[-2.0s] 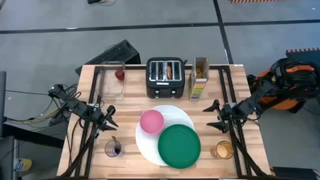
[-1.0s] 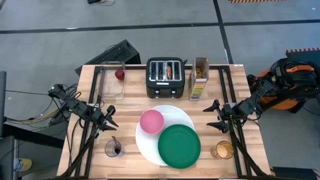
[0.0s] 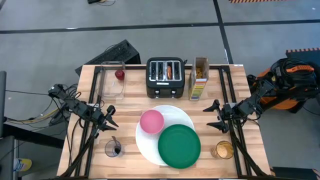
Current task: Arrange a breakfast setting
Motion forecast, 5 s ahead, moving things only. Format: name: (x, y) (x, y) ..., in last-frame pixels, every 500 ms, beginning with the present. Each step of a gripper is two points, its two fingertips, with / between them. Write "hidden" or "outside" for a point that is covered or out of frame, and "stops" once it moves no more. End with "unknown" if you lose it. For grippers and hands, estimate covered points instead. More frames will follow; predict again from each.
robot's left gripper: (118, 127)/(117, 129) (118, 127)/(117, 129) (120, 121)/(119, 124) (122, 115)/(121, 117) (122, 112)/(121, 114) (122, 106)/(122, 108) stops
robot's right gripper: (207, 124)/(203, 111) (207, 124)/(203, 111) (207, 124)/(203, 111) (207, 124)/(203, 111) (207, 124)/(203, 111) (207, 121)/(203, 110) (207, 120)/(203, 111) (209, 120)/(203, 110) (215, 112)/(208, 102) (199, 106)/(204, 94) (188, 105)/(197, 96)

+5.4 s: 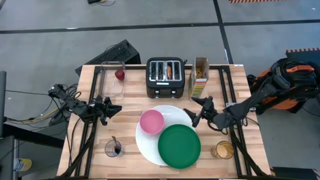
robot's right gripper: (183, 109)/(191, 99) (196, 84)/(209, 72) (205, 85)/(215, 76) (200, 94)/(211, 87) (195, 96)/(208, 92) (191, 96)/(204, 92) (191, 92)/(203, 91) (191, 88)/(204, 87) (192, 82)/(205, 82) (194, 83)/(203, 83) (193, 83)/(201, 83)

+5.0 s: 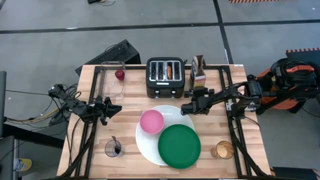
cereal box: (198, 76) (199, 75) (198, 73) (192, 72) (180, 89) (174, 108) (176, 109) (177, 106) stops
robot's right gripper: (193, 83)/(201, 83) (196, 82)/(203, 81) (197, 80)/(204, 78) (193, 80)/(200, 74) (186, 97)/(189, 88) (184, 111)/(182, 103) (184, 109)/(180, 102) (184, 104)/(180, 98) (184, 103)/(180, 97) (182, 103)/(177, 97) (181, 103)/(176, 98)

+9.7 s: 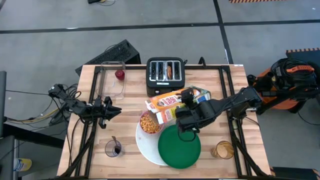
cereal box: (178, 103) (181, 87) (198, 57) (205, 53) (208, 61) (208, 68) (204, 72) stops
robot's left gripper: (121, 110)/(121, 112) (121, 109)/(121, 111) (121, 109)/(121, 111) (121, 109)/(121, 111) (121, 106)/(121, 108) (117, 98)/(117, 100) (116, 96)/(116, 97) stops
robot's right gripper: (184, 104)/(183, 96) (186, 88)/(191, 81) (194, 65)/(203, 61) (215, 57)/(224, 56) (207, 69)/(215, 69) (200, 74)/(207, 74) (195, 79)/(203, 79) (196, 80)/(203, 80) (197, 81)/(204, 82) (196, 82)/(204, 83) (195, 84)/(204, 85)

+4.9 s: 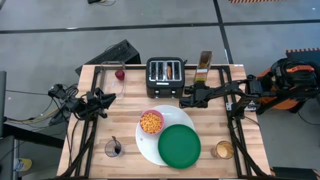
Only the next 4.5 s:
robot's left gripper: (116, 94)/(116, 96) (115, 94)/(116, 96) (120, 108)/(120, 111) stops
robot's right gripper: (195, 84)/(204, 84) (195, 85)/(203, 86) (195, 85)/(204, 85) (195, 85)/(204, 85) (196, 84)/(204, 85) (196, 84)/(204, 85) (197, 85)/(205, 86) (198, 85)/(207, 86) (197, 87)/(209, 89) (198, 92)/(210, 94)

